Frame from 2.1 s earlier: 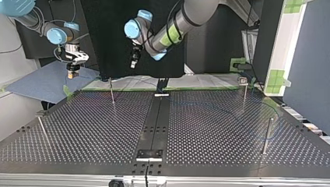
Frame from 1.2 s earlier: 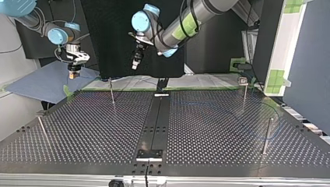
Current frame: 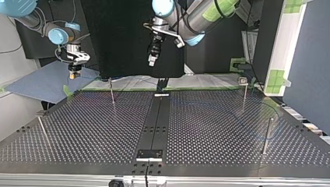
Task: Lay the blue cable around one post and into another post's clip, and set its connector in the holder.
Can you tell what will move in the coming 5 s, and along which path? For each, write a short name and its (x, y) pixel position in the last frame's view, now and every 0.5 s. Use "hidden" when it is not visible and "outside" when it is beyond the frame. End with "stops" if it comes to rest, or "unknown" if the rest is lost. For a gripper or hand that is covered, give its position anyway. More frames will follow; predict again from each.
blue cable: (200, 103) (200, 103) (200, 103) (200, 103) (200, 103) (200, 103) (199, 104) (199, 104) (197, 104) (195, 105) (189, 105)
robot's left gripper: (151, 62) (158, 60) (167, 53) (175, 46) (184, 37) (191, 31) (192, 34) stops
robot's right gripper: (75, 76) (76, 76) (76, 76) (77, 76) (77, 76) (77, 76) (76, 76) (73, 77) (73, 79) (74, 84) (65, 90)

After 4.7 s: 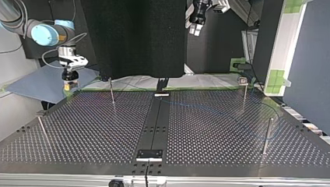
blue cable: (193, 106) (187, 104) (179, 97) (178, 96) (178, 97) (178, 97) (177, 97) stops
robot's left gripper: (194, 33) (194, 33) (194, 34) (196, 36) (195, 36) (196, 37) (197, 38) stops
robot's right gripper: (71, 86) (58, 93) (41, 97) (45, 97) (43, 100) (42, 102) (41, 104) (39, 106) (43, 106) (43, 109) (41, 109)

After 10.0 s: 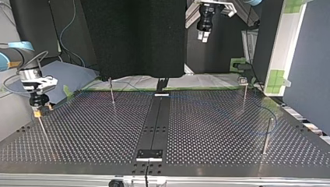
robot's right gripper: (43, 111) (43, 111) (42, 111) (40, 111) (38, 111) (36, 111) (32, 109) (26, 105) (18, 99) (27, 101) (39, 96)

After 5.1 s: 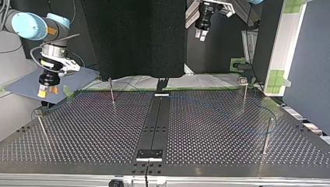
robot's left gripper: (199, 38) (200, 46) (203, 49) (205, 49) (207, 49) (208, 48) (209, 48) (209, 47) (214, 45) (220, 46) (214, 46)
robot's right gripper: (47, 92) (77, 78) (92, 79) (105, 78) (123, 68) (136, 62) (145, 52) (153, 42) (162, 29) (152, 33) (144, 40)

